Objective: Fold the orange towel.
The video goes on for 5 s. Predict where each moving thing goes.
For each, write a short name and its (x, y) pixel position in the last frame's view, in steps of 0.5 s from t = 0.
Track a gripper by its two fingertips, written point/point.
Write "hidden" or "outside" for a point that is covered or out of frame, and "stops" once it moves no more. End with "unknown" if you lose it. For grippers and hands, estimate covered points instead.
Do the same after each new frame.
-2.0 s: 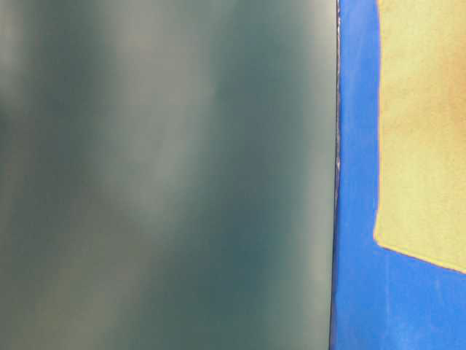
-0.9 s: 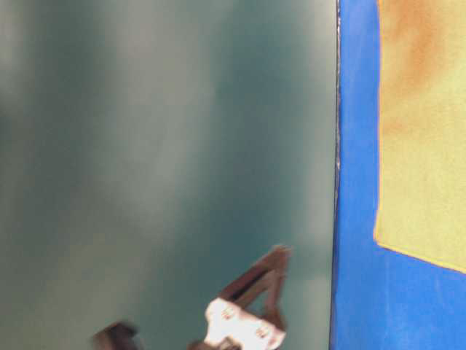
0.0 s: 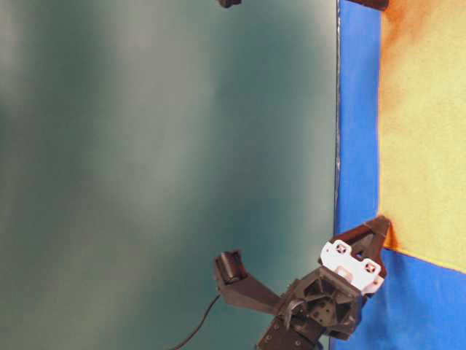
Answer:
orange towel: (425, 128) (425, 128) (415, 128) (421, 131) (436, 136) (454, 140) stops
robot's left gripper: (369, 233)/(379, 216) (381, 226)/(383, 224) (353, 224)/(354, 222) (350, 224)/(352, 222) (403, 243)/(406, 243) outside outside (433, 262)/outside (391, 252)/(427, 264) (446, 248)/outside (457, 252)/outside
robot's right gripper: (380, 16)/outside (378, 12)/(373, 4) (347, 12)/(344, 4) outside outside outside outside outside outside outside outside

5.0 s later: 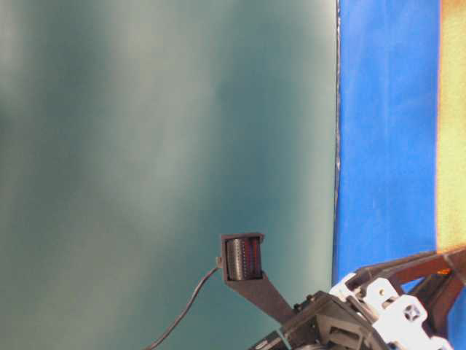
orange towel: (452, 139) (445, 141) (387, 144) (377, 136) (368, 100) (360, 47) hidden hidden hidden (415, 62) (415, 63)
robot's left gripper: (457, 252)/outside (441, 256)/(445, 256) (318, 250)/(320, 250) (293, 245)/(294, 246) (274, 166)/(275, 166) (260, 24)/(263, 22) outside outside outside outside outside
robot's right gripper: outside outside outside outside (278, 1)/outside (251, 94)/(246, 87) (247, 86)/(242, 79) (248, 7)/(242, 2) (303, 70)/(297, 65) (325, 113)/(318, 108) (331, 128)/(312, 115)

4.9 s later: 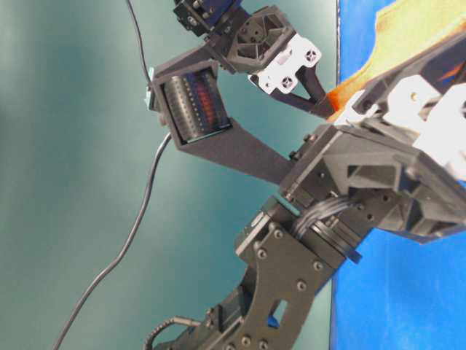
orange towel: (415, 62) (417, 67) (418, 72) (419, 75) (419, 75) (419, 75) (419, 75) (419, 75) (419, 74) (415, 74) (400, 72)
robot's left gripper: outside (462, 67)/outside (304, 177)/(329, 192) (230, 267)/(232, 284) (231, 342)/outside (247, 252)/(250, 251) (294, 174)/(303, 150) (346, 155)/(360, 127) (373, 142)/(375, 138) (364, 141)/(365, 138) (322, 135)/(324, 133)
robot's right gripper: (327, 123)/(317, 117) (328, 126)/(305, 111) (251, 55)/(238, 48) outside outside outside (344, 25)/(335, 4) (388, 49)/(377, 27) (387, 44)/(383, 36) (378, 46)/(373, 38) (332, 36)/(329, 28)

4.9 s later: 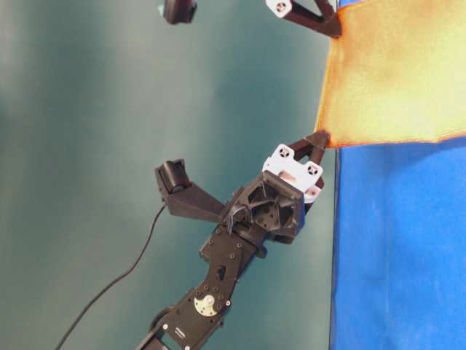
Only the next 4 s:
orange towel: (399, 73) (405, 70) (420, 68) (444, 67) stops
robot's left gripper: (319, 135)/(320, 132) (323, 129)/(324, 127) (392, 115)/(395, 113) outside outside (449, 105)/outside (289, 173)/(314, 184) (205, 325)/outside outside
robot's right gripper: (335, 37)/(332, 29) (329, 32)/(325, 25) outside outside outside outside outside outside outside

